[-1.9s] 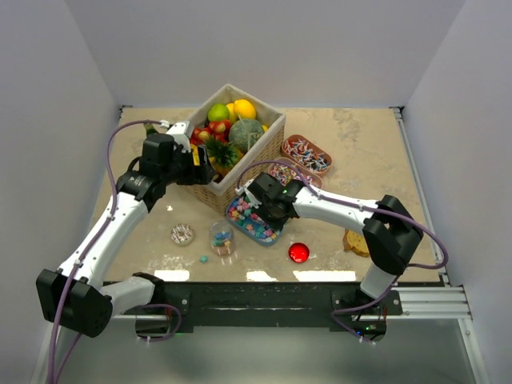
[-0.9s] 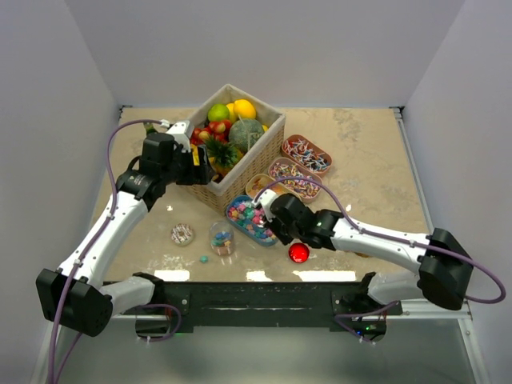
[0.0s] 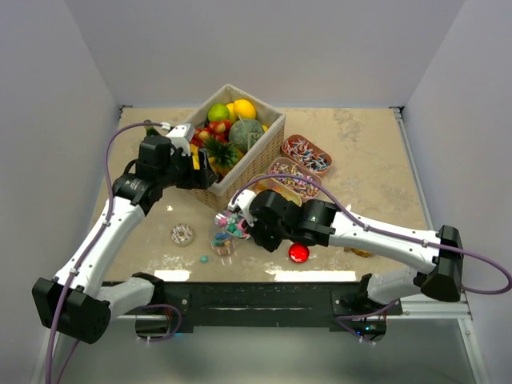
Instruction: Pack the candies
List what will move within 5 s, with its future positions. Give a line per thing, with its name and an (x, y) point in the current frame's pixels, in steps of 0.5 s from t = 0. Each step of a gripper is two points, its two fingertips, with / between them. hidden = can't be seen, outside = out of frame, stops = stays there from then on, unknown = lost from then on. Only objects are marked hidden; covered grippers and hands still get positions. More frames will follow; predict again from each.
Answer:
metal scoop: (236, 226) (230, 240) (234, 241) (236, 238) (235, 238) (234, 239) (241, 232) (250, 217) (264, 205) (265, 206) (267, 209)
pink star candy: hidden hidden hidden hidden hidden (237, 240) (243, 233) (252, 218) hidden hidden (270, 213)
robot's left gripper: (196, 175)/(217, 177) (195, 178)/(216, 180) (194, 181)/(216, 183) (195, 181)/(216, 183) (195, 183)/(216, 185) (195, 185)/(216, 187) (196, 185)/(217, 187) (197, 185)/(218, 188) (205, 182)/(225, 186) (220, 181)/(236, 188) (245, 190)/(257, 199)
robot's right gripper: (257, 241)/(258, 239) (250, 256)/(251, 253) (256, 258)/(257, 256) (258, 255)/(260, 253) (254, 253)/(256, 251) (255, 254)/(257, 252) (259, 252)/(260, 250) (275, 240)/(276, 238) (291, 221)/(292, 219) (288, 222)/(290, 220) (287, 224)/(289, 222)

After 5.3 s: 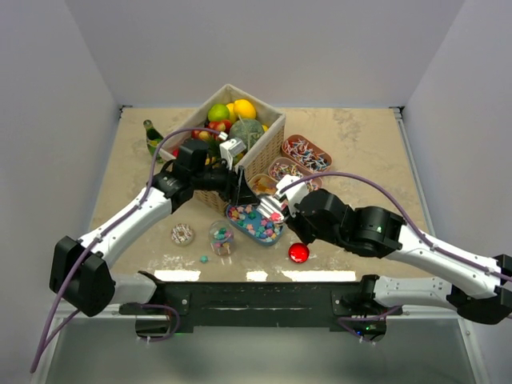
metal scoop: (274, 213) (272, 216) (273, 220) (282, 212) (286, 185) (286, 167) (287, 165) (287, 166) (281, 175) (263, 190) (240, 207)
pink star candy: (275, 217) (273, 220) (277, 225) (286, 218) (291, 183) (290, 161) (289, 157) (289, 158) (283, 167) (265, 181) (239, 201)
robot's left gripper: (251, 193)/(260, 200) (262, 207)/(263, 211) (264, 209)/(264, 209) (269, 205)/(269, 205) (270, 182)/(270, 181) (270, 169)/(270, 169) (268, 171)/(268, 171) (266, 171)/(267, 170) (247, 178)/(255, 166) (203, 177)/(222, 167) (195, 174)/(216, 163)
robot's right gripper: (289, 224)/(290, 222) (287, 227)/(288, 224) (292, 235)/(293, 233) (294, 220)/(316, 209) (303, 181)/(333, 189) (296, 157)/(321, 171) (298, 154)/(306, 159) (301, 153)/(302, 154) (303, 158)/(305, 159) (271, 174)/(273, 175) (247, 189)/(249, 189)

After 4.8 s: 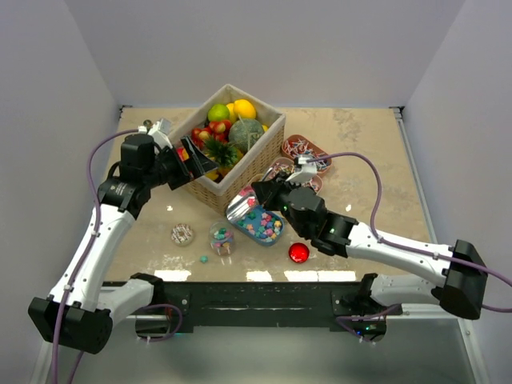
metal scoop: (246, 201) (234, 209) (236, 207) (246, 199) (287, 179) hidden hidden hidden hidden hidden hidden
pink star candy: (246, 192) (221, 230) (201, 281) (188, 336) stops
robot's left gripper: (197, 175)/(217, 165) (195, 174)/(215, 163) (195, 174)/(215, 164) (194, 176)/(215, 166) (218, 180)/(239, 179) (234, 166)/(255, 168) (232, 160)/(254, 163) (221, 153)/(242, 152) (219, 157)/(240, 156) (215, 161)/(238, 159) (217, 164)/(239, 162)
robot's right gripper: (254, 183)/(256, 183) (239, 190)/(241, 190) (239, 187)/(241, 186) (254, 182)/(257, 181) (309, 160)/(311, 161) (331, 159)/(333, 160) (320, 147)/(322, 147) (319, 148)/(321, 148) (321, 157)/(323, 157) (323, 157)/(325, 157) (324, 163)/(326, 163)

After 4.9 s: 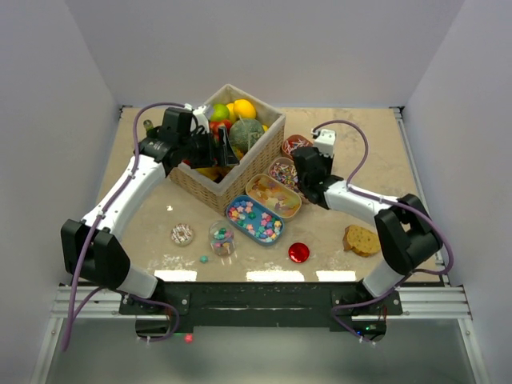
wicker fruit basket: (223, 149) (223, 149) (223, 149) (223, 149) (223, 149) (223, 149) (221, 148) (216, 147) (215, 146) stops
yellow tray of gummies: (274, 198) (272, 198) (272, 199) (272, 199) (271, 200) (269, 201) (268, 202) (265, 203) stops
pink tray of swirl lollipops: (293, 180) (295, 182) (295, 182) (295, 182) (292, 181) (288, 179) (284, 177) (278, 174) stops
robot's left gripper: (216, 164)/(238, 162) (218, 167)/(239, 164) (218, 169)/(240, 167) (221, 172)/(242, 168) (222, 172)/(243, 169) (223, 173)/(243, 170) (224, 173)/(244, 170) (225, 173)/(244, 170) (224, 173)/(242, 171) stops
robot's right gripper: (325, 161)/(327, 162) (324, 174)/(326, 175) (325, 179)/(327, 180) (325, 183)/(326, 184) (322, 185)/(324, 186) (312, 181)/(314, 183) (310, 182)/(312, 184) (301, 177)/(302, 178) stops

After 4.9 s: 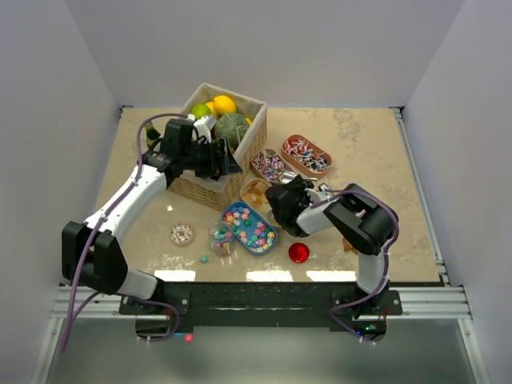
metal scoop: (286, 176) (286, 176) (271, 177) (274, 181) (279, 177) (284, 172) (280, 177) (263, 199) (248, 210) (236, 212) (228, 213)
robot's left gripper: (221, 172)/(241, 170) (219, 172)/(239, 171) (218, 172)/(239, 170) (219, 171)/(240, 169) (219, 171)/(240, 168) (217, 172)/(238, 169) (208, 173)/(231, 170) (204, 175)/(228, 171) (198, 186)/(222, 181) (194, 184)/(219, 180) (188, 180)/(214, 175)
robot's right gripper: (297, 177)/(298, 179) (296, 178)/(297, 179) (283, 178)/(284, 179) (289, 180)/(289, 181) (298, 173)/(298, 175) (307, 157)/(308, 158) (298, 168)/(299, 169) (271, 191)/(272, 192) (253, 189)/(254, 190) (236, 191)/(238, 191) (232, 194)/(234, 194)

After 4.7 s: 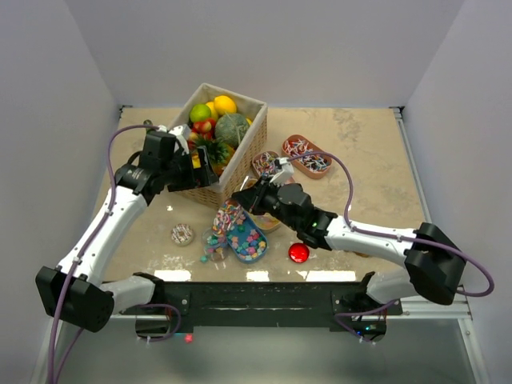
metal scoop: (230, 213) (226, 213) (223, 213) (225, 214) (225, 214) (223, 213) (222, 213) (222, 206) (248, 177) hidden hidden
robot's left gripper: (193, 184)/(218, 179) (184, 177)/(210, 172) (182, 175)/(209, 170) (180, 173)/(207, 167) (180, 173)/(207, 168) (180, 172)/(207, 167) (178, 170)/(206, 164) (178, 170)/(206, 165) (189, 167)/(215, 164) (213, 150)/(238, 150) (212, 149)/(237, 149)
robot's right gripper: (234, 194)/(236, 195) (229, 191)/(230, 191) (226, 193)/(228, 192) (229, 193)/(231, 192) (228, 192)/(230, 191) (226, 192)/(228, 191) (222, 194)/(225, 193) (223, 190)/(225, 189) (255, 159)/(258, 159) (307, 139)/(310, 140) (302, 154)/(304, 154)

